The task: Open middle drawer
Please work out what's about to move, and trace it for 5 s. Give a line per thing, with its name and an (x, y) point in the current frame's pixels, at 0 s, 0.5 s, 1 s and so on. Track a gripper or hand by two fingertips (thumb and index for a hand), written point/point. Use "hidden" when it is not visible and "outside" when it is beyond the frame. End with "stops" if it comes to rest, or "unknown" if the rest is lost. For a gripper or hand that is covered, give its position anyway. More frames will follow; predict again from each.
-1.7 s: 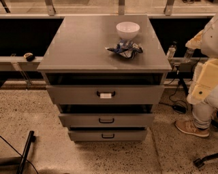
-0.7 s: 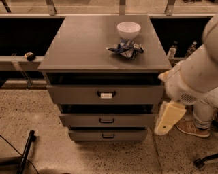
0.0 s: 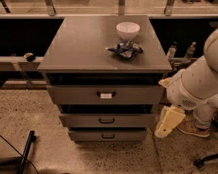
robot gripper: (159, 83)/(158, 136) (155, 99)/(151, 145) (152, 115)/(143, 155) (145, 112)/(137, 153) (137, 110)/(128, 151) (135, 110)/(128, 150) (131, 110)/(126, 145) (132, 111)/(129, 141) (132, 109)/(129, 136) (131, 110)/(129, 130) (130, 114)/(129, 126)

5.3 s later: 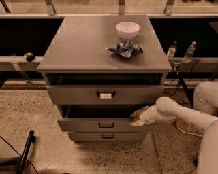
gray drawer with black handle: (107, 119) (107, 119) (107, 121) (107, 121) (107, 121) (107, 121) (107, 121) (107, 121) (107, 121) (107, 123) (107, 126)
robot gripper: (130, 116)/(130, 124) (129, 118)/(128, 126) (124, 130)/(125, 145) (123, 128)/(125, 157) (123, 122)/(126, 156) (123, 116)/(125, 149) (123, 112)/(123, 143) (122, 116)/(123, 145) (121, 120)/(123, 146) (121, 125)/(124, 151) (121, 130)/(125, 156)
human hand: outside outside outside outside outside (207, 91)/(211, 102) (205, 92)/(210, 104) (204, 94)/(209, 106) (203, 97)/(209, 107) (202, 95)/(207, 106) (202, 94)/(207, 105)

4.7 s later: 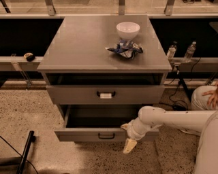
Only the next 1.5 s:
gray drawer with black handle: (107, 124) (107, 127) (107, 130) (107, 133)
robot gripper: (121, 126)/(125, 153) (121, 132)/(126, 157) (124, 139)/(128, 165) (126, 144)/(130, 172)

